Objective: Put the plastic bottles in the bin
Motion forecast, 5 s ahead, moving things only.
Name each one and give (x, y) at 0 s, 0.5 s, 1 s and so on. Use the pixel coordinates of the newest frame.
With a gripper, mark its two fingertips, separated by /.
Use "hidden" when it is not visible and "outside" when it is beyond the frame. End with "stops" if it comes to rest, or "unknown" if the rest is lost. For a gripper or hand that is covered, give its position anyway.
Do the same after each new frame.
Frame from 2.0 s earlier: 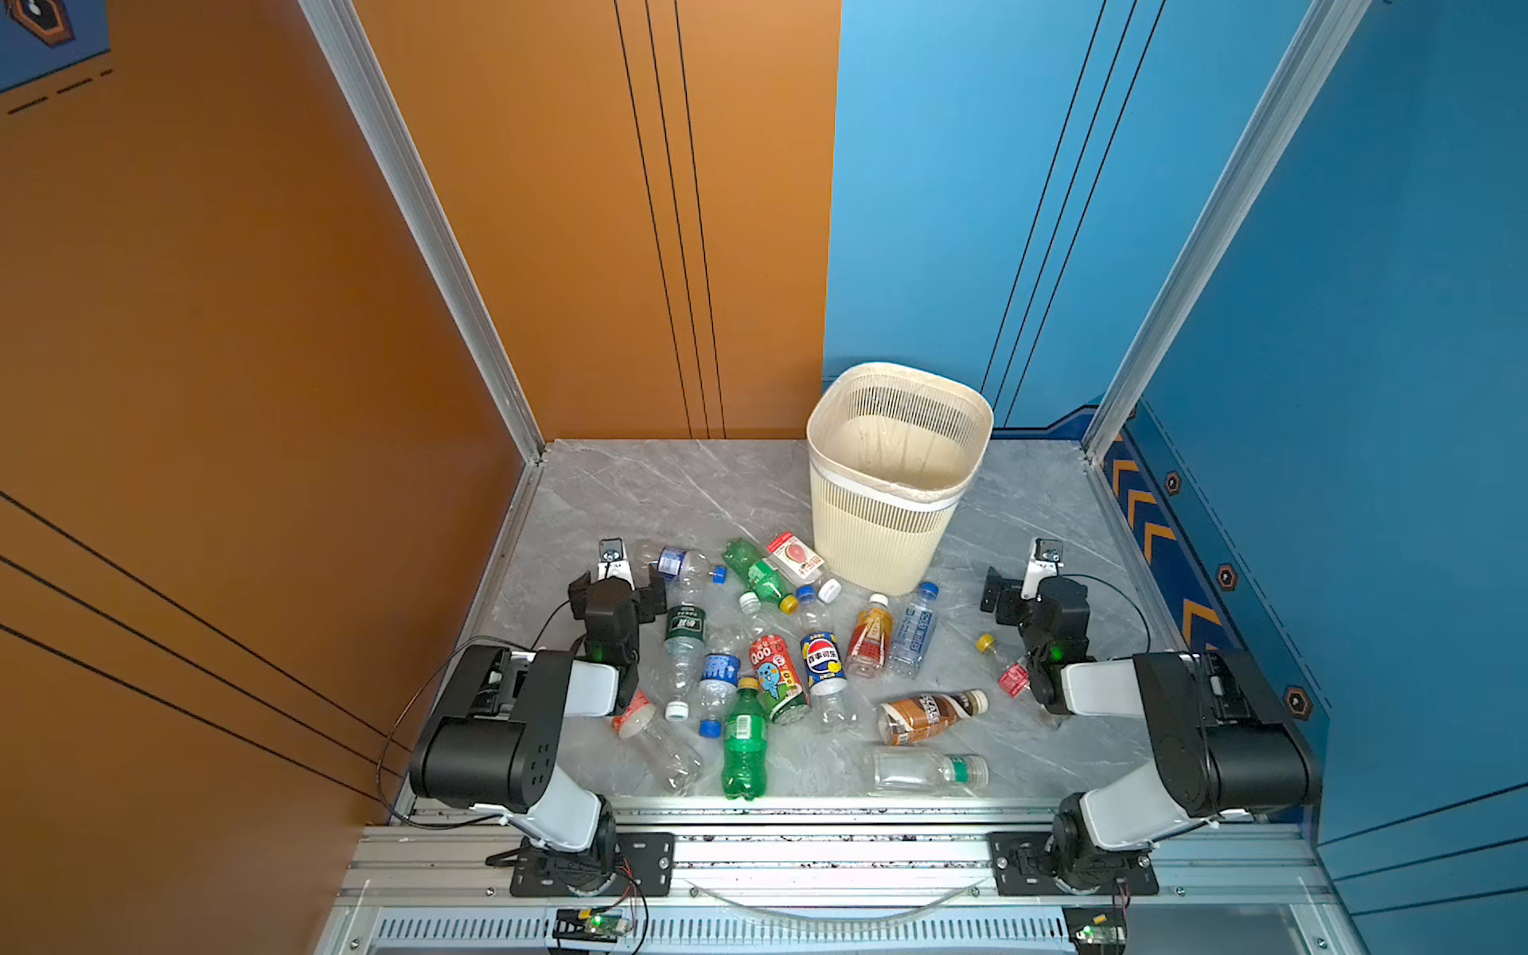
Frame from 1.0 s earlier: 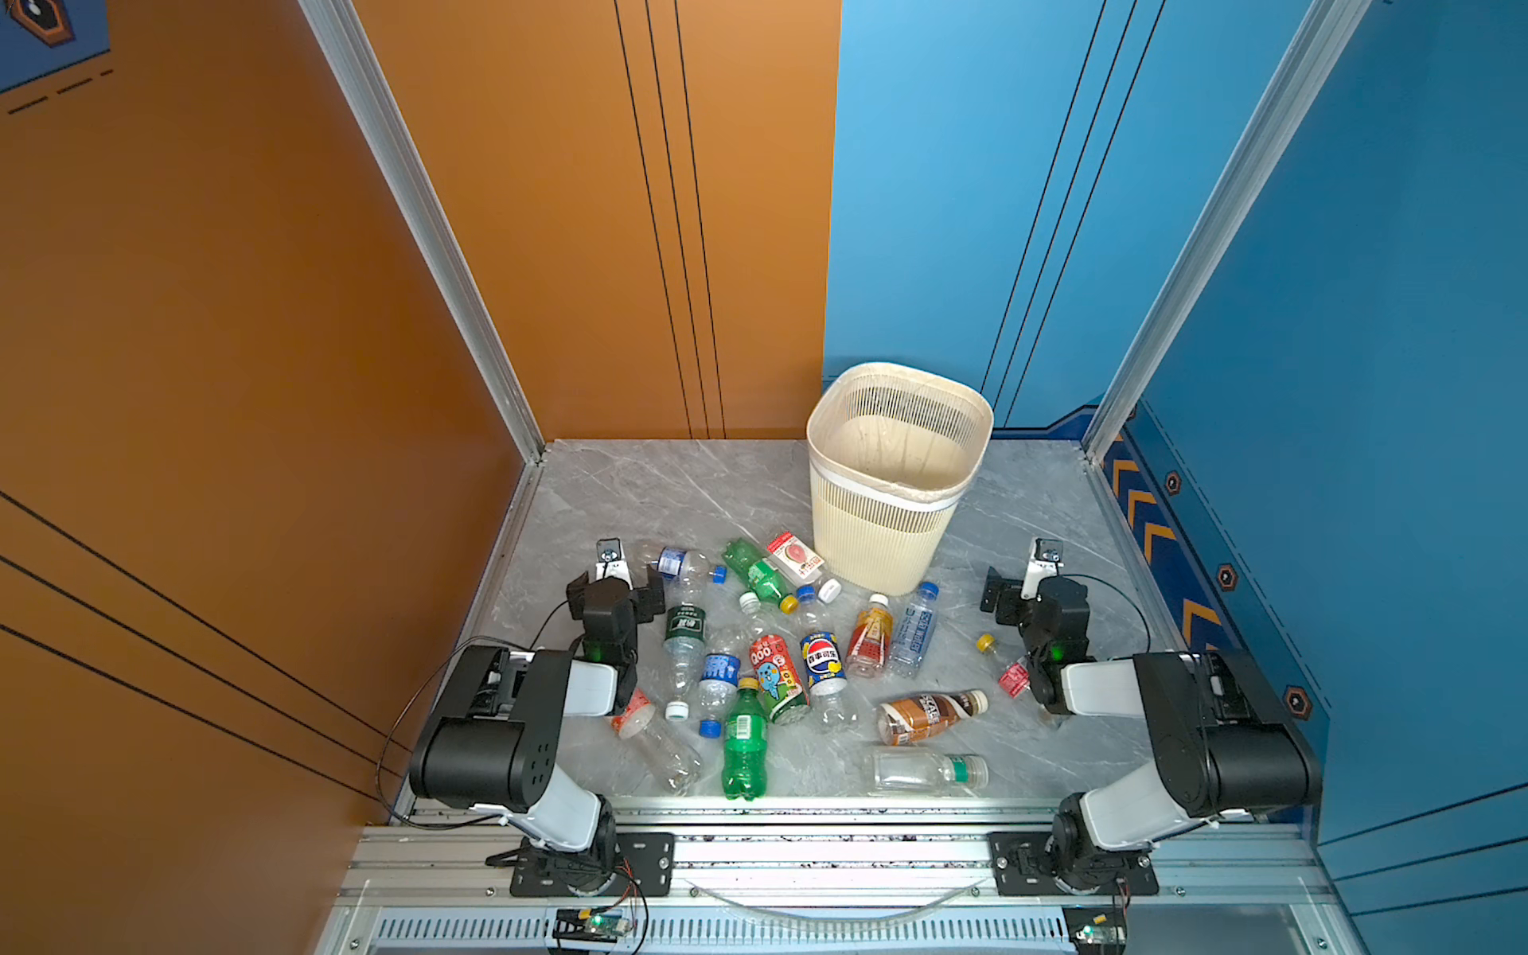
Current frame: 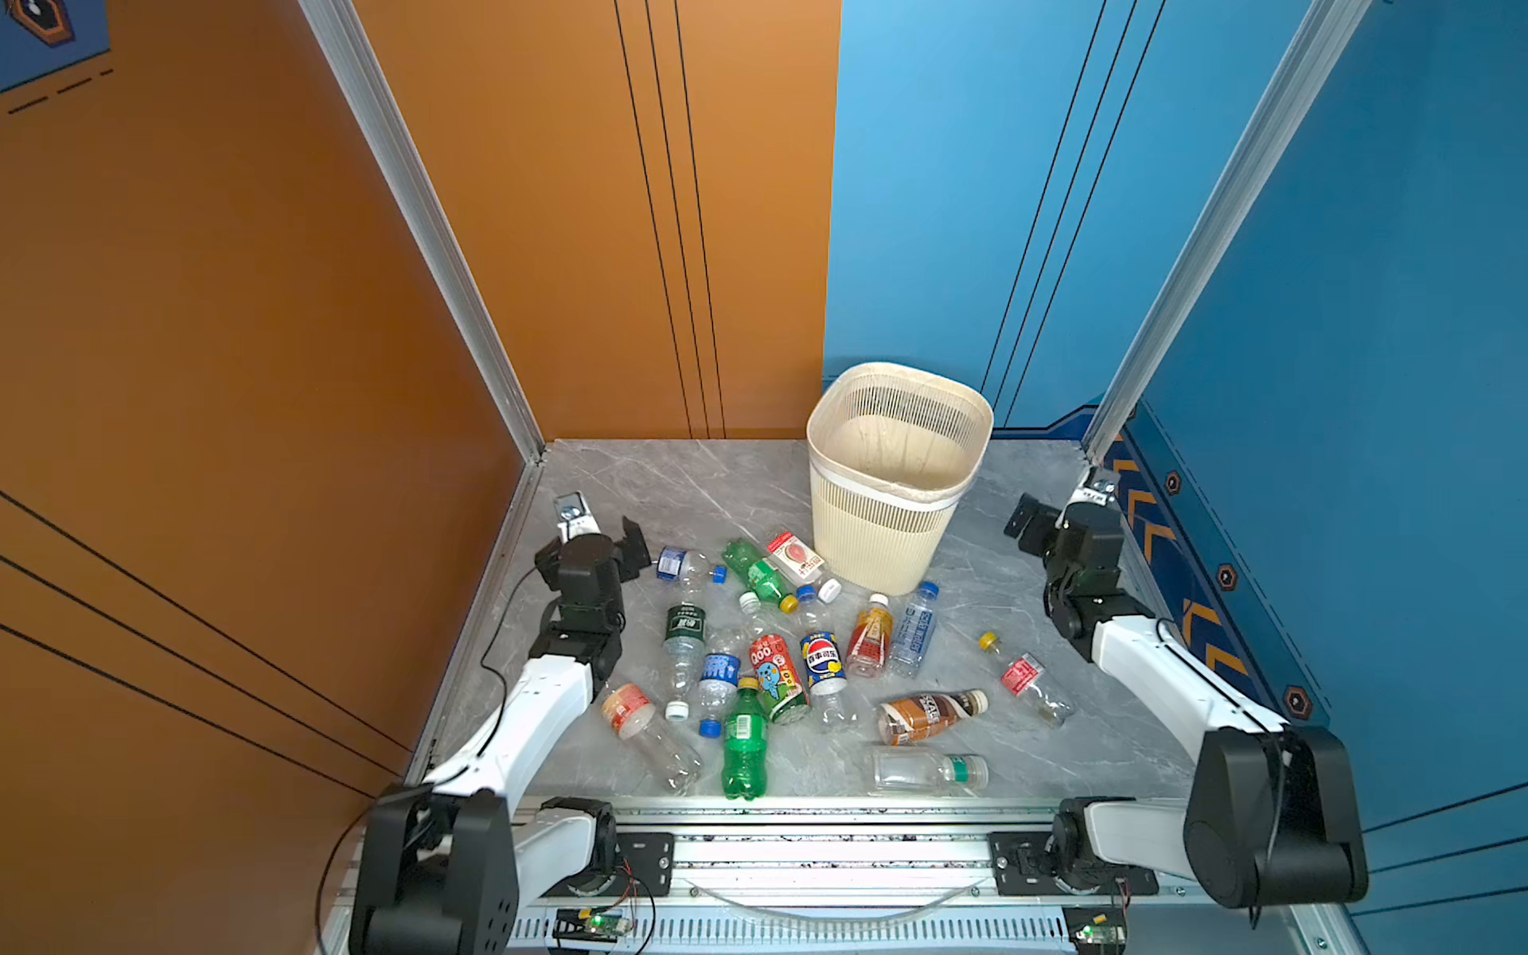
large clear bottle with red cap: (647, 728) (647, 728) (647, 728) (647, 728) (647, 728) (652, 723) (650, 721) (631, 635) (697, 507) (801, 392) (879, 367)
robot's left gripper: (562, 540)/(624, 522) (563, 666)/(607, 628) (582, 740)/(621, 696) (601, 744)/(641, 702) (618, 741)/(654, 701) (628, 734)/(657, 701) (632, 725)/(653, 700) (618, 658)/(638, 632) (674, 510)/(697, 490) (789, 378)/(813, 362) (880, 378)/(901, 363)
robot's right gripper: (1025, 499)/(1086, 520) (1010, 515)/(1060, 543) (1000, 520)/(1049, 547) (1000, 522)/(1048, 549) (1002, 521)/(1051, 549) (1007, 521)/(1055, 549) (1008, 520)/(1056, 550) (1008, 520)/(1055, 550) (1018, 519)/(1065, 551) (1031, 521)/(1079, 554) (1031, 529)/(1079, 562)

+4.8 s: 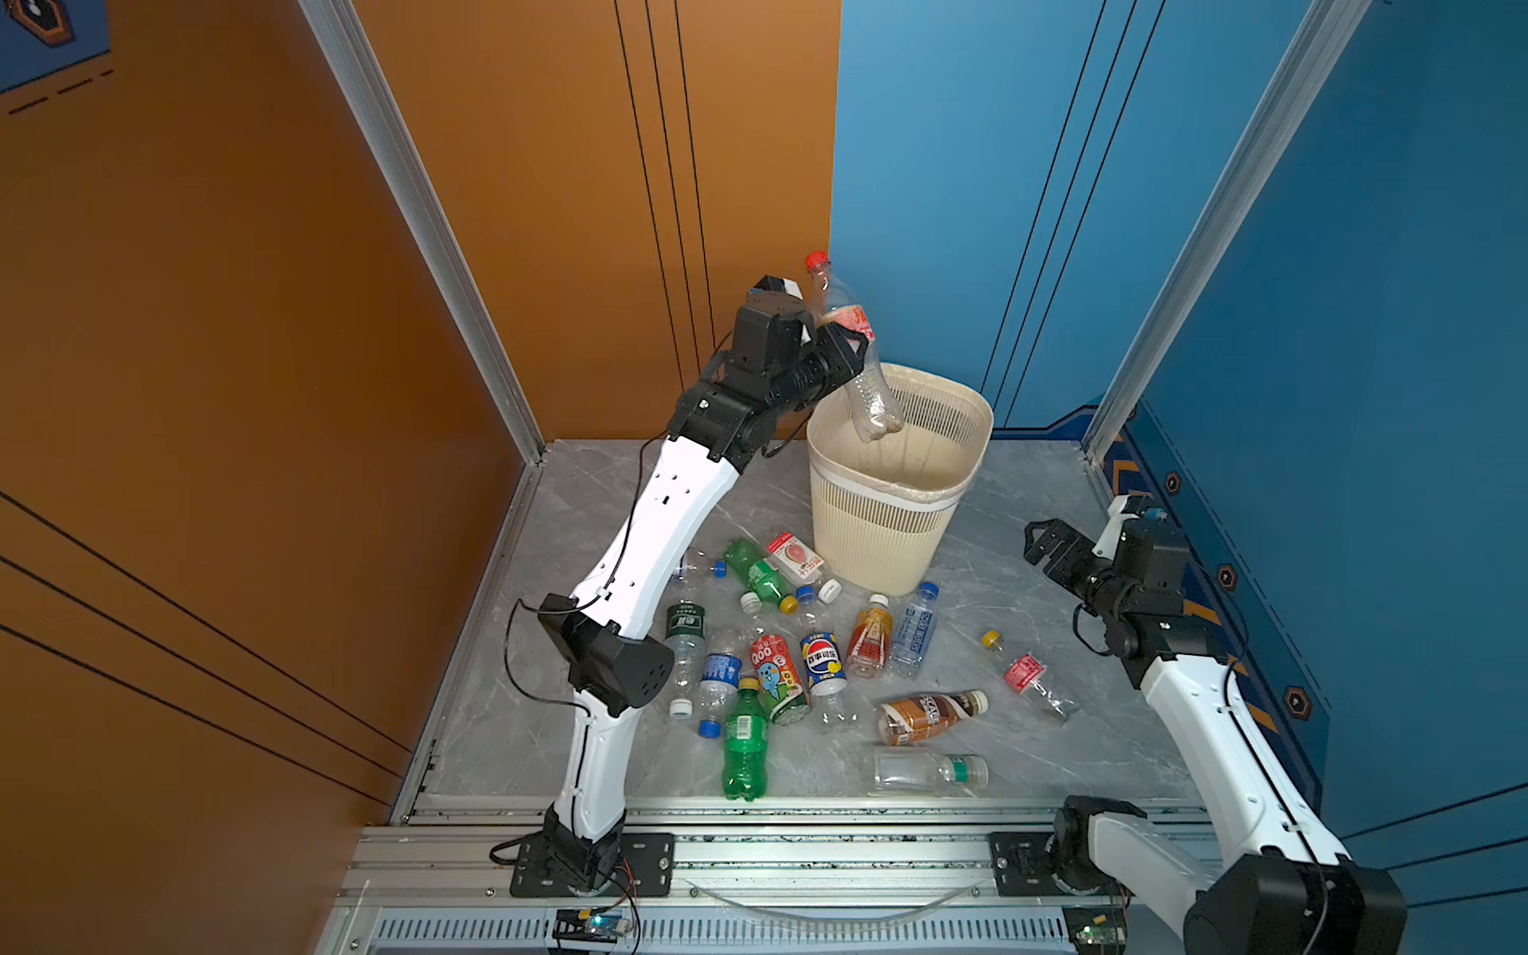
large clear bottle with red cap: (855, 349) (907, 389) (907, 466) (879, 480) stops
clear red-label bottle with yellow cap: (1029, 678) (1029, 678) (1029, 678) (1029, 678) (1029, 678) (1029, 678) (1023, 671) (1019, 657) (1031, 603) (1036, 467) (986, 399)
robot's left gripper: (844, 354)/(867, 339) (893, 391)/(914, 377) (881, 421)/(929, 388) (863, 368)/(919, 343) (710, 518)/(775, 517) (643, 556)/(706, 543) (628, 564)/(688, 545) (622, 569)/(680, 547) (615, 580)/(671, 554) (610, 602)/(664, 572) (602, 610)/(655, 578)
robot's right gripper: (1030, 527)/(1078, 560) (1030, 530)/(1078, 563) (1033, 533)/(1081, 566) (1030, 572)/(1083, 607) (1011, 626)/(1072, 654) (990, 652)/(1054, 671) (993, 666)/(1053, 681) (997, 659)/(1036, 672) (1010, 611)/(1047, 624) (1024, 468)/(1065, 480) (967, 411)/(1007, 417)

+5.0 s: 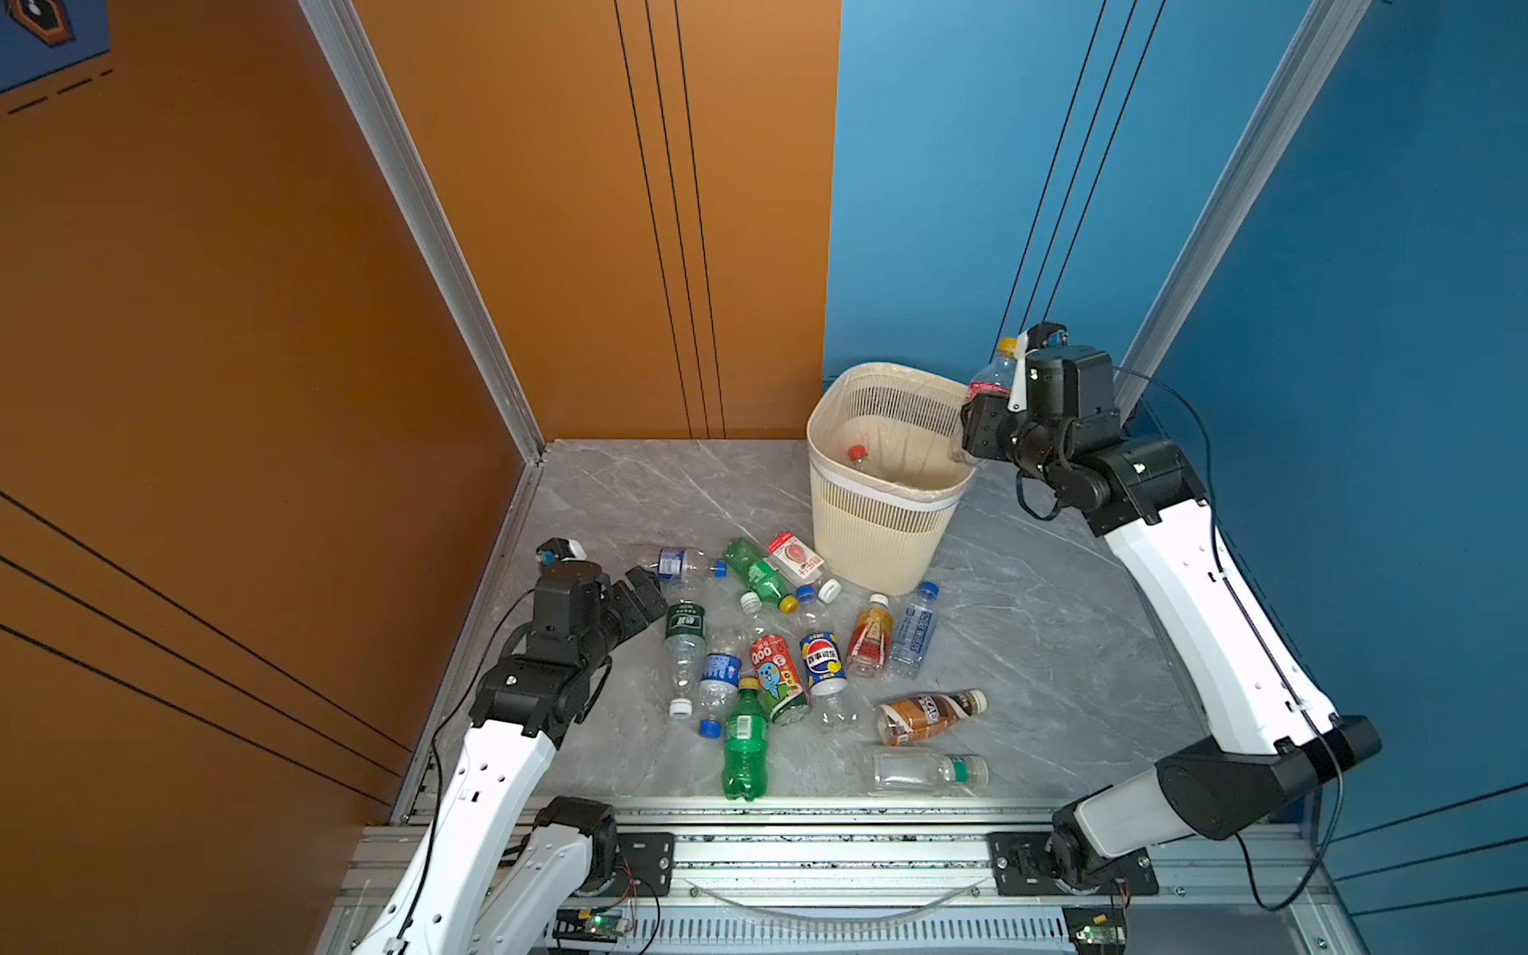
clear red-label bottle with yellow cap: (986, 399) (962, 397) (940, 457) hidden hidden hidden hidden hidden hidden hidden hidden
green bottle with yellow cap: (745, 740) (745, 740) (745, 740) (745, 740) (745, 740) (745, 740) (745, 740) (744, 739) (742, 738) (741, 630) (740, 523)
robot's left gripper: (602, 610)/(655, 578) (597, 624)/(650, 590) (598, 630)/(650, 595) (605, 635)/(656, 599) (646, 661)/(696, 631) (695, 734)/(750, 723) (710, 746)/(766, 740) (722, 751)/(772, 748) (730, 746)/(767, 744) (717, 658)/(753, 654) (730, 533)/(766, 532)
robot's right gripper: (967, 410)/(1007, 417) (943, 402)/(979, 405) (934, 402)/(989, 404) (976, 441)/(1048, 452) (975, 504)/(1040, 521) (973, 502)/(1037, 521) (980, 505)/(1043, 525) (988, 510)/(1051, 531) stops

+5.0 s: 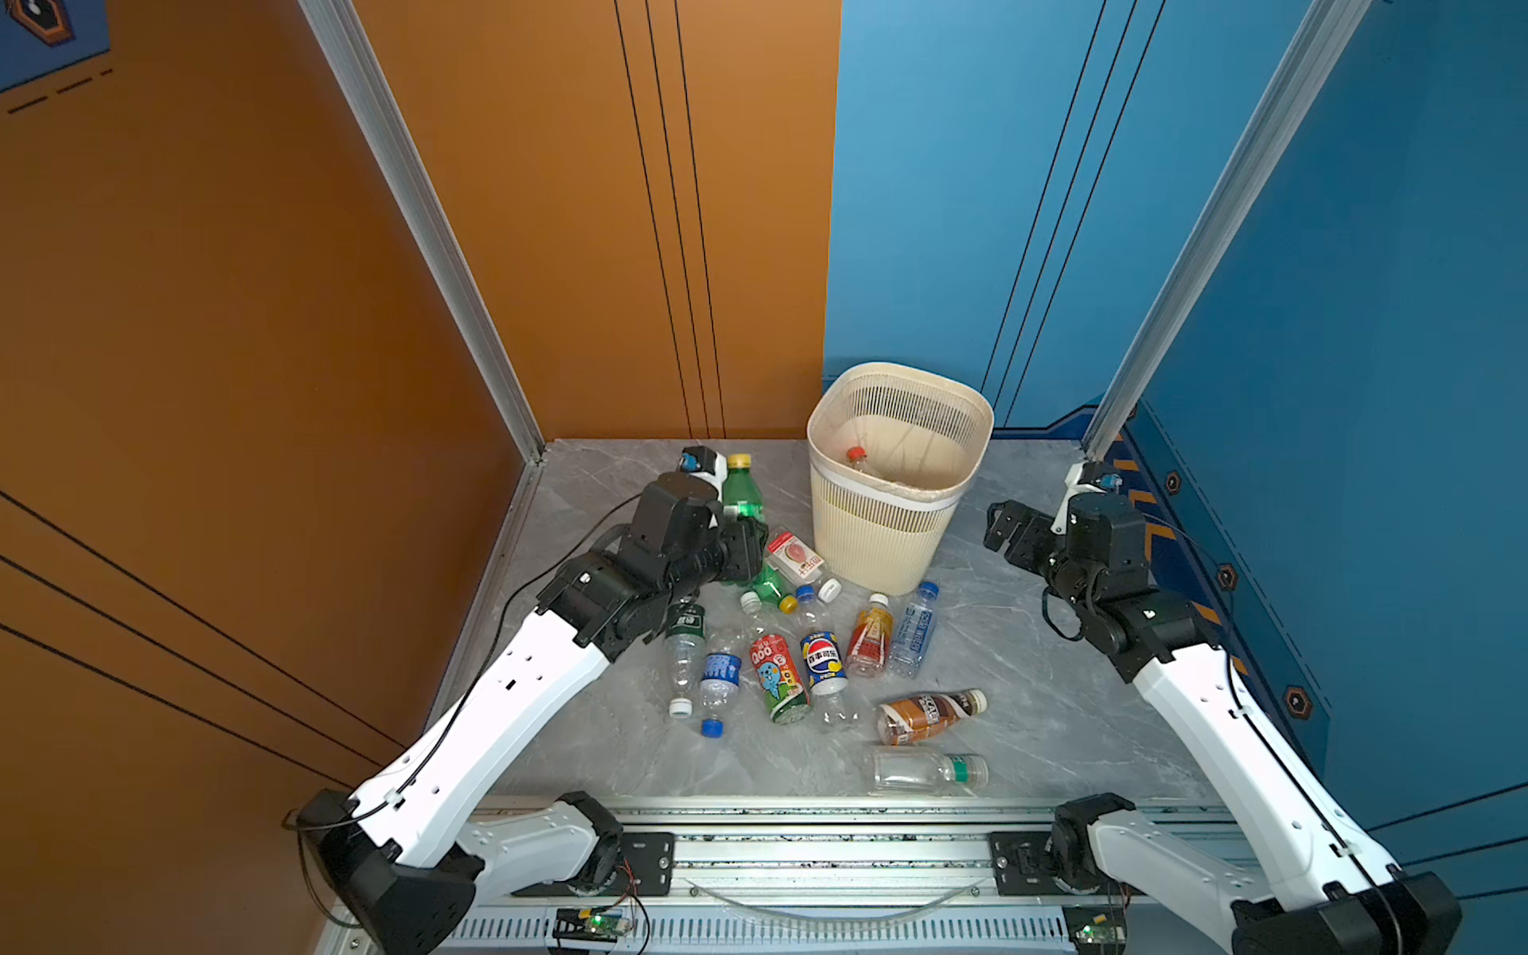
green bottle with yellow cap: (740, 523) (827, 412) (860, 388) (858, 423) hidden hidden hidden hidden hidden hidden hidden
clear bluish bottle with blue cap: (914, 630) (914, 630) (914, 630) (914, 630) (914, 630) (914, 630) (914, 630) (914, 630) (914, 630) (914, 630) (950, 610)
robot's left gripper: (729, 533)/(766, 532) (817, 396)/(851, 400) (859, 377)/(889, 382) (847, 402)/(886, 408) (821, 357)/(883, 366) (699, 511)/(761, 509) (664, 553)/(725, 540) (644, 574)/(703, 557) (623, 595)/(681, 572) (616, 602)/(673, 576) (612, 603)/(667, 575)
robot's right gripper: (992, 509)/(1052, 533) (997, 507)/(1056, 533) (1002, 509)/(1060, 536) (1005, 508)/(1063, 536) (1005, 508)/(1062, 537) (999, 520)/(1054, 551) (958, 581)/(1013, 612) (922, 618)/(978, 647) (896, 618)/(942, 639) (895, 618)/(935, 637) (899, 620)/(928, 636)

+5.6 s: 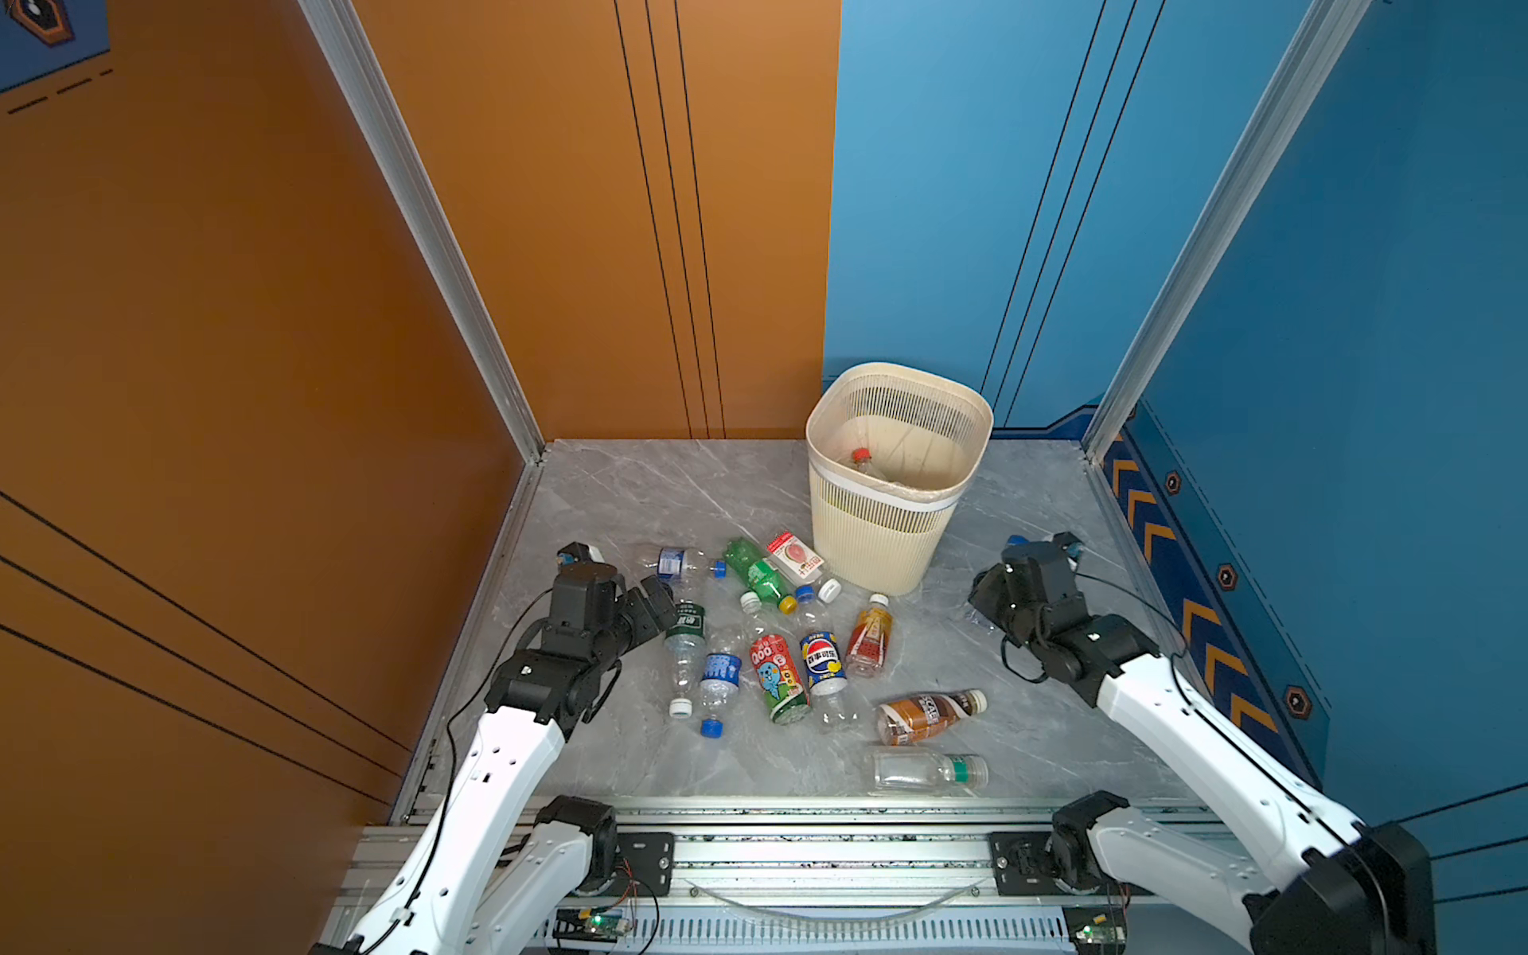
clear bluish bottle with blue cap: (996, 585) (1014, 484) (976, 417) (939, 411) hidden hidden hidden hidden hidden hidden hidden
clear bottle with dark green label: (683, 647) (683, 647) (683, 647) (683, 647) (683, 647) (683, 647) (683, 647) (683, 647) (683, 647) (680, 641) (685, 593)
robot's left gripper: (615, 619)/(668, 590) (615, 627)/(667, 595) (611, 631)/(662, 598) (605, 635)/(656, 601) (606, 637)/(657, 603) (612, 642)/(663, 607) (639, 664)/(692, 639) (652, 653)/(707, 637) (664, 645)/(706, 634) (663, 634)/(696, 625) (660, 591)/(691, 582)
robot's right gripper: (979, 579)/(1004, 599) (1035, 507)/(1063, 528) (946, 402)/(972, 417) (924, 406)/(950, 420) (926, 409)/(973, 437) (980, 502)/(1031, 534) (984, 508)/(1034, 543) (999, 503)/(1047, 540) stops

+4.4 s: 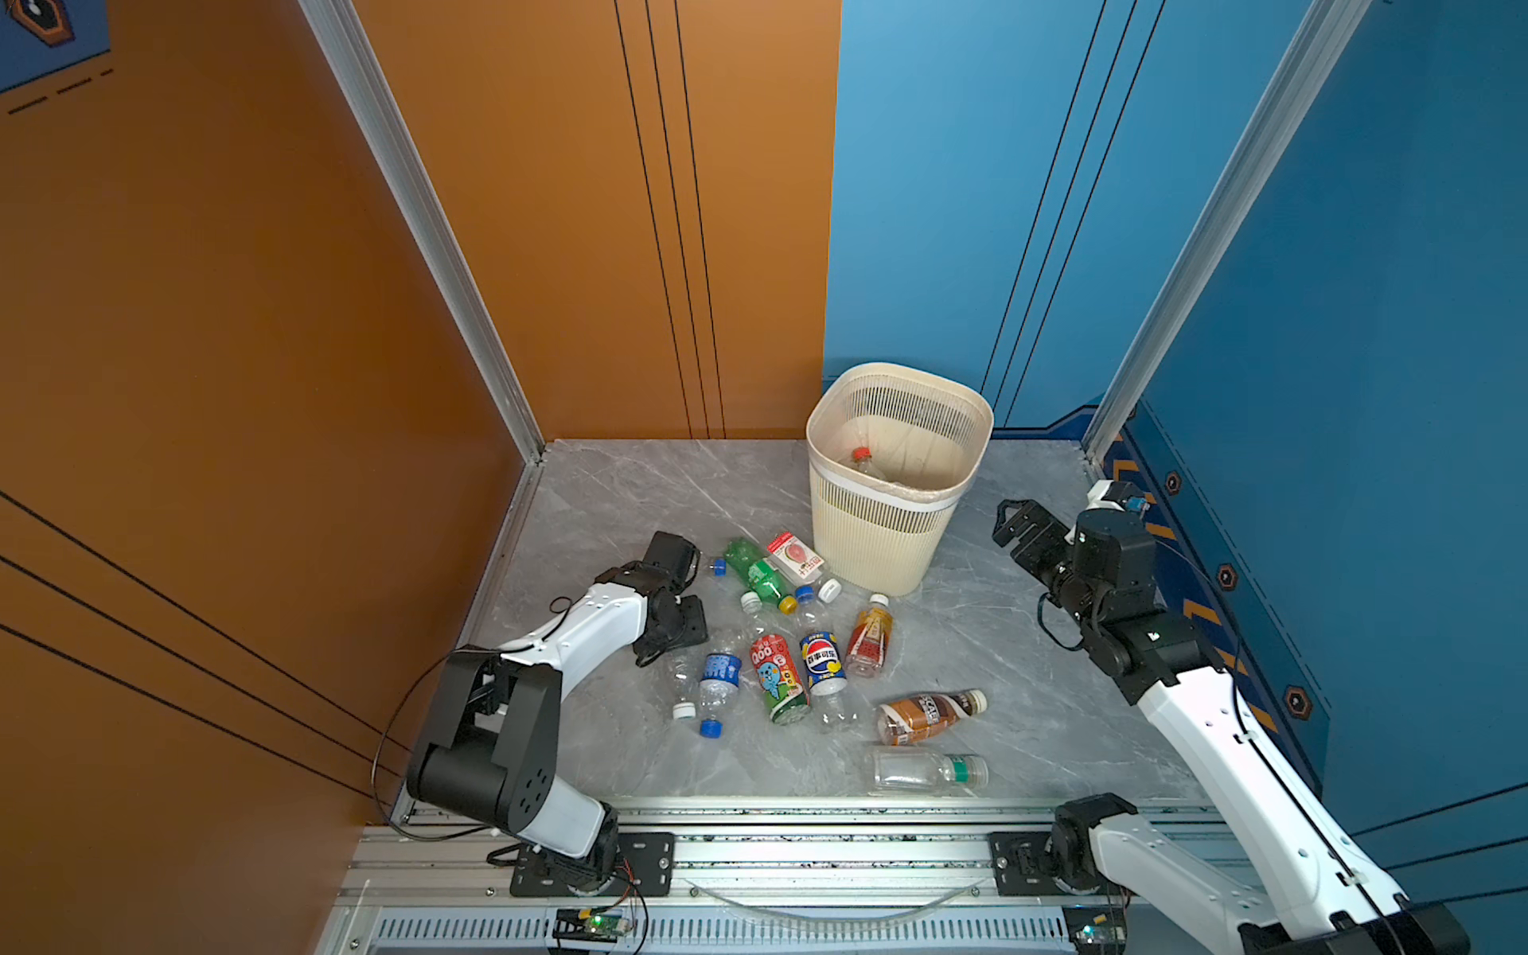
clear bottle with dark green label: (683, 647) (673, 623) (719, 509) (801, 416) (864, 380) (880, 405) hidden hidden hidden hidden hidden
robot's left gripper: (664, 641)/(699, 632) (657, 613)/(689, 604) (691, 519)/(723, 512) (794, 407)/(825, 405) (869, 368)/(896, 364) (874, 403)/(902, 396) (858, 393)/(910, 379) (733, 426)/(800, 427) (626, 605)/(689, 590) (615, 617)/(676, 598) (610, 620)/(670, 598)
robot's right gripper: (1003, 505)/(1051, 543) (1003, 504)/(1050, 543) (1002, 503)/(1047, 542) (1015, 506)/(1059, 546) (1018, 512)/(1062, 552) (1021, 512)/(1065, 553) (1021, 513)/(1065, 553) (994, 539)/(1042, 578) (926, 618)/(981, 649) (919, 682)/(968, 717) (908, 682)/(952, 724)

